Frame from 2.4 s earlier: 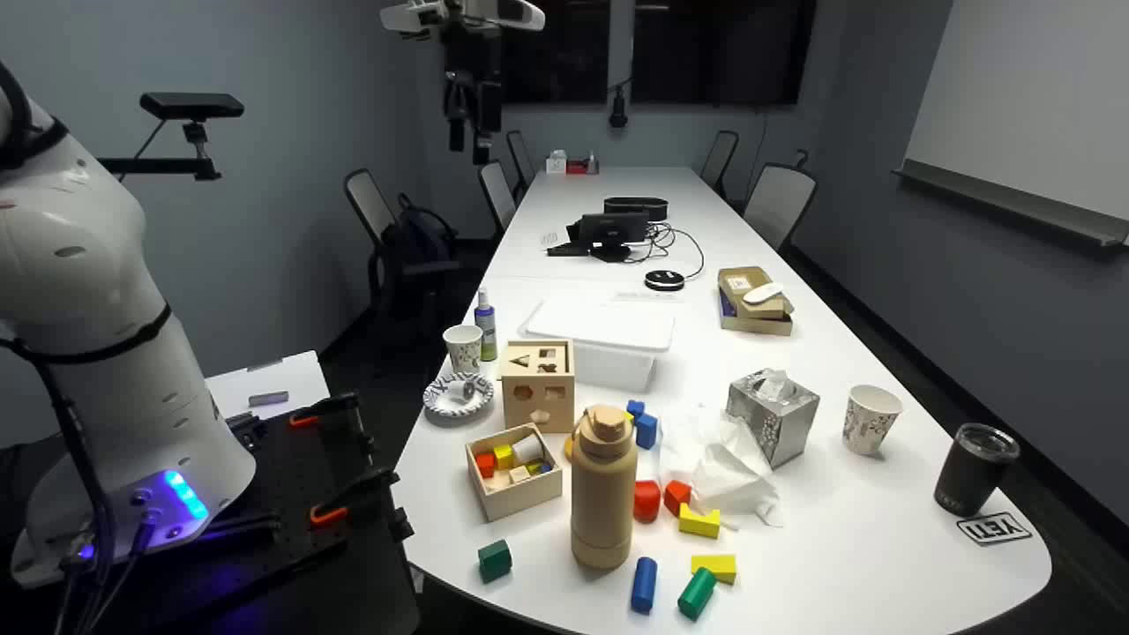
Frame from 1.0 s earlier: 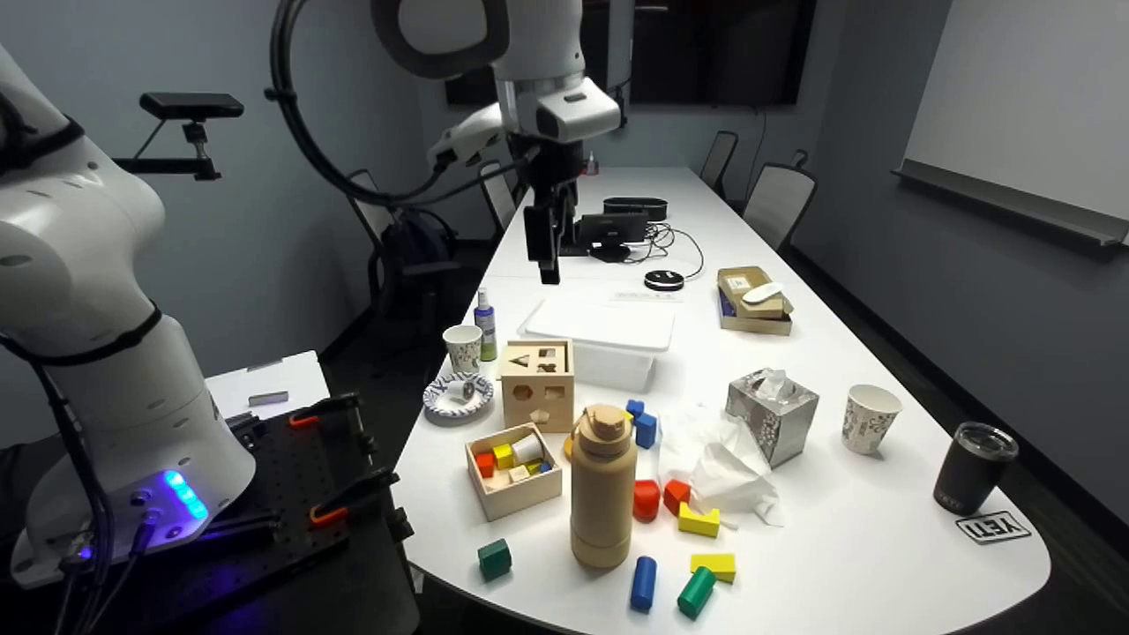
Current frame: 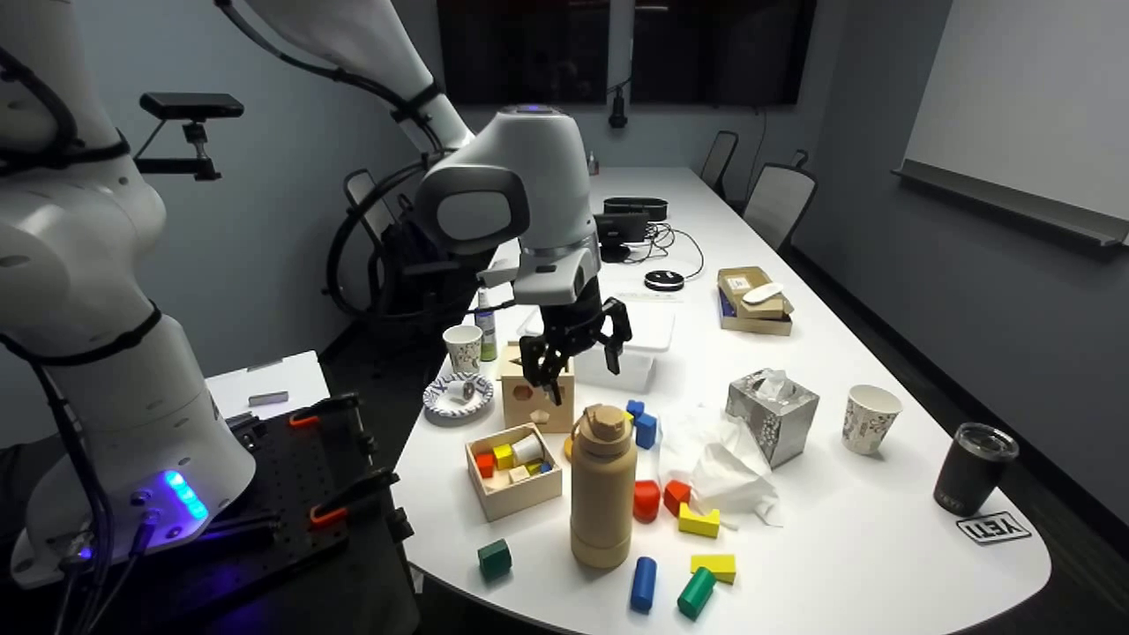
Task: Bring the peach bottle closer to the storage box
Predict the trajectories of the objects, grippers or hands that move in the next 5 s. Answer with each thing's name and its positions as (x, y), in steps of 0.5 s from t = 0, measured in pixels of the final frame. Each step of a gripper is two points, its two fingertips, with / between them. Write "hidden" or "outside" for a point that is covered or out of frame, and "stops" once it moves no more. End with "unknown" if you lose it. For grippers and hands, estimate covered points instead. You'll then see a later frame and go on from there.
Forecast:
gripper: (560, 401)/(612, 372) (573, 419)/(636, 406) (570, 418)/(631, 424) (573, 401)/(635, 409) (579, 398)/(643, 393) (571, 409)/(633, 399) (560, 424)/(621, 415) (566, 432)/(628, 423) (570, 438)/(631, 427) (571, 446)/(630, 435) (586, 445)/(634, 435)

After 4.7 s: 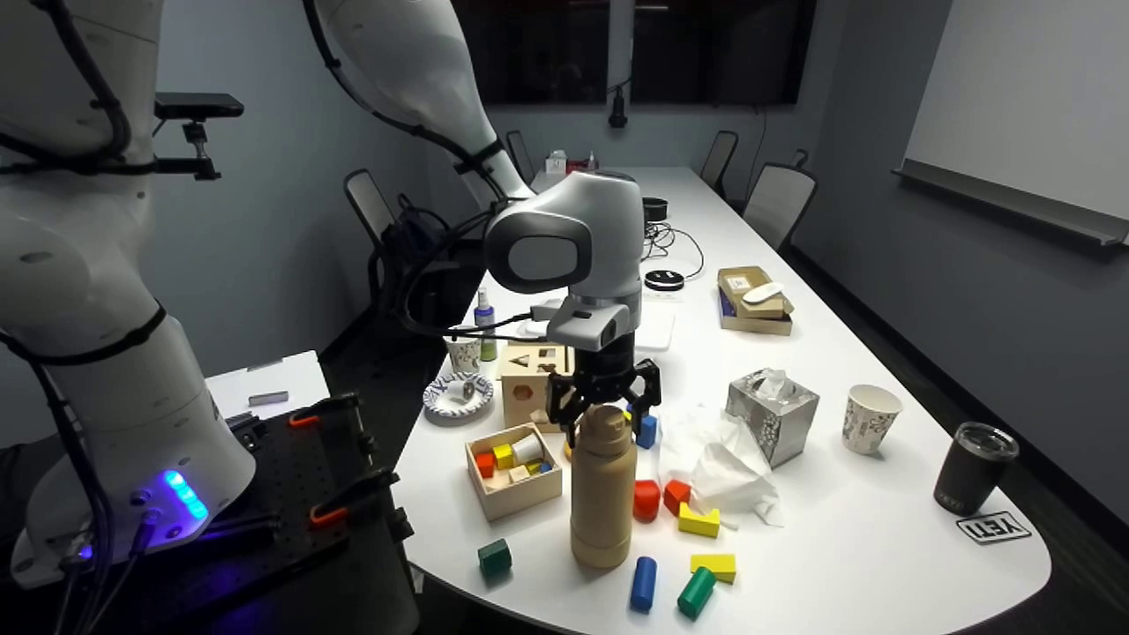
peach bottle: (603, 487) (605, 485) (607, 478) (629, 405) (668, 343) (689, 326) (703, 328) (704, 332) (699, 344) stops
gripper: (575, 445)/(634, 432) (586, 445)/(633, 435) (587, 438)/(633, 427) (610, 368)/(651, 353) (654, 307)/(687, 290) (682, 295)/(706, 277) (701, 299)/(720, 283) (703, 305)/(718, 289) (697, 316)/(709, 299) (696, 326)/(708, 308) (705, 307)/(719, 285)

